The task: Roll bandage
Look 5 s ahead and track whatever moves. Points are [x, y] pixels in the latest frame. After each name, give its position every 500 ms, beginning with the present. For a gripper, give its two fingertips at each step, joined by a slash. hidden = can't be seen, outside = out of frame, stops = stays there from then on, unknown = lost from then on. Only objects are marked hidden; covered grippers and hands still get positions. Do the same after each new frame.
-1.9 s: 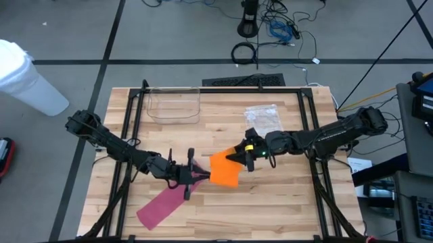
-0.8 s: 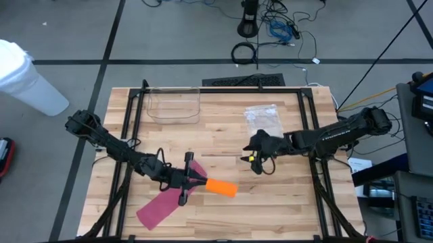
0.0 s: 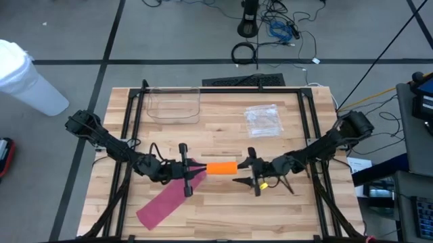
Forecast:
robot's left gripper: [210, 166]/[211, 167] [210, 168]/[210, 168] [210, 168]/[210, 168] [211, 167]/[211, 168] [211, 160]/[211, 160] [214, 157]/[214, 158] [215, 165]/[215, 166] [215, 168]/[215, 168] [214, 171]/[214, 172] [214, 172]/[214, 173] [213, 177]/[213, 178]
robot's right gripper: [232, 178]/[231, 168] [230, 181]/[231, 170] [234, 175]/[237, 164] [228, 173]/[229, 164] [227, 179]/[227, 179] [226, 198]/[226, 198] [231, 184]/[231, 184] [231, 169]/[231, 169] [229, 160]/[229, 159] [228, 161]/[229, 155] [231, 156]/[232, 152]

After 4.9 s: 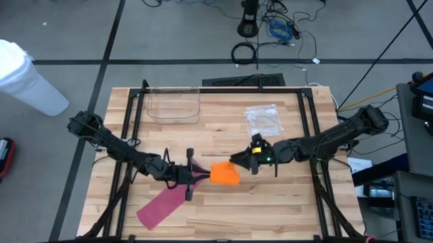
robot's right gripper: [230, 159]/[231, 156] [237, 156]/[238, 149] [242, 172]/[243, 165] [234, 176]/[235, 168] [232, 175]/[232, 168] [231, 173]/[231, 173] [236, 158]/[236, 158] [242, 152]/[242, 152] [238, 149]/[238, 149] [240, 158]/[240, 158] [236, 172]/[236, 172]

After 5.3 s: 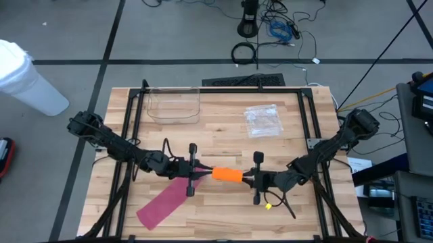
robot's left gripper: [216, 171]/[216, 172] [216, 169]/[216, 169] [215, 173]/[215, 173] [212, 179]/[212, 179] [212, 177]/[212, 178] [212, 173]/[212, 174] [213, 171]/[213, 171] [213, 168]/[213, 171] [213, 170]/[213, 174] [214, 175]/[214, 176] [211, 161]/[211, 166]
robot's right gripper: [234, 176]/[234, 176] [238, 183]/[238, 177] [245, 190]/[245, 180] [239, 190]/[240, 181] [235, 183]/[236, 175] [234, 184]/[235, 176] [231, 181]/[231, 178] [232, 179]/[232, 178] [234, 182]/[234, 182] [234, 183]/[234, 183] [239, 172]/[239, 172]

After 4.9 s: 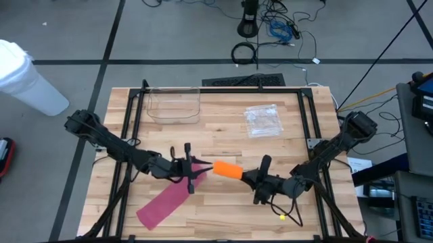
orange elastic bandage: [228, 170] [239, 165] [237, 175] stops
robot's left gripper: [212, 163]/[213, 167] [209, 160]/[210, 165] [215, 163]/[215, 168] [215, 163]/[215, 168] [214, 156]/[215, 161] [214, 149]/[215, 153] [211, 143]/[213, 147] [211, 140]/[213, 144] [210, 138]/[212, 142] [210, 134]/[212, 138] [210, 134]/[212, 138]
robot's right gripper: [237, 174]/[237, 174] [246, 171]/[246, 171] [244, 182]/[244, 180] [249, 193]/[249, 186] [252, 191]/[252, 187] [255, 138]/[256, 137] [254, 118]/[257, 114] [253, 111]/[254, 104] [259, 108]/[259, 102] [260, 108]/[260, 106] [260, 108]/[260, 108]

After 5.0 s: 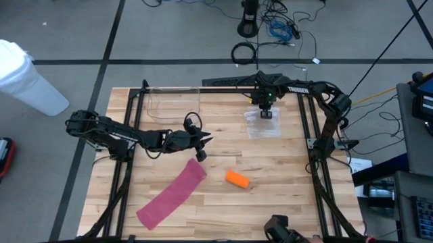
clear plastic zip bag: [262, 122] [263, 126] [244, 147] [236, 155] [237, 155] [238, 155] [240, 159] [242, 168] [246, 183] [244, 189] [242, 190]
robot's left gripper: [210, 134]/[212, 138] [211, 138]/[212, 142] [215, 151]/[215, 155] [216, 158]/[216, 162] [212, 153]/[212, 157] [208, 147]/[208, 151] [207, 148]/[208, 151] [207, 151]/[208, 154] [212, 171]/[212, 175] [217, 181]/[216, 185] [226, 186]/[226, 190]
robot's right gripper: [260, 108]/[260, 108] [254, 113]/[254, 113] [243, 152]/[243, 152] [236, 155]/[236, 155] [233, 158]/[232, 153] [233, 158]/[234, 148] [235, 158]/[235, 155] [235, 158]/[235, 158] [241, 183]/[241, 183] [235, 191]/[235, 191] [235, 191]/[235, 191]

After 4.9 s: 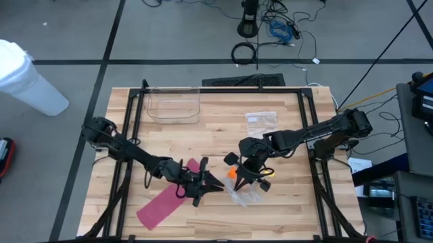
clear plastic zip bag: [242, 190] [244, 191] [243, 190] [242, 188] [240, 186] [237, 182] [237, 182] [236, 181] [235, 180] [231, 175] [227, 173]
robot's left gripper: [224, 186]/[223, 190] [228, 182]/[227, 188] [227, 185]/[226, 190] [227, 185]/[226, 190] [227, 183]/[227, 186] [226, 183]/[226, 184] [225, 182]/[225, 184] [225, 182]/[225, 185] [225, 184]/[224, 185] [224, 178]/[224, 178] [222, 171]/[222, 171]
robot's right gripper: [235, 191]/[235, 191] [235, 191]/[235, 191] [235, 191]/[235, 191] [233, 188]/[233, 188] [233, 186]/[233, 186] [233, 183]/[233, 183] [232, 182]/[232, 182] [231, 182]/[231, 182] [229, 179]/[229, 179] [228, 178]/[228, 178] [234, 143]/[234, 140]

